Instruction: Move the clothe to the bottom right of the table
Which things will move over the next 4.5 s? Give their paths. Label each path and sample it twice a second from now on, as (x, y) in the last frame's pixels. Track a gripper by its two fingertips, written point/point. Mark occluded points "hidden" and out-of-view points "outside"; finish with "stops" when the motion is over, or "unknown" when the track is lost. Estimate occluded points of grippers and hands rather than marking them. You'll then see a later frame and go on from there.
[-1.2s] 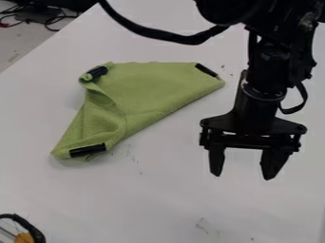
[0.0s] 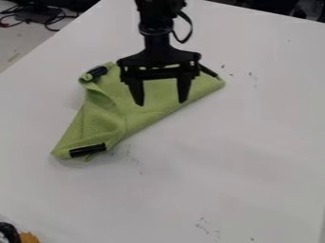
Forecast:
green cloth: (131, 103) (132, 103) (133, 104) (146, 107) (168, 112) (183, 130) (191, 143) (198, 156) (203, 163) (203, 163)
black robot gripper: (140, 106)/(182, 102) (134, 108)/(172, 106) (129, 111)/(163, 110) (139, 116)/(172, 115) (161, 121)/(195, 120) (181, 137)/(215, 129) (188, 146)/(224, 138) (195, 155)/(234, 147) (192, 146)/(233, 140) (173, 110)/(218, 108)

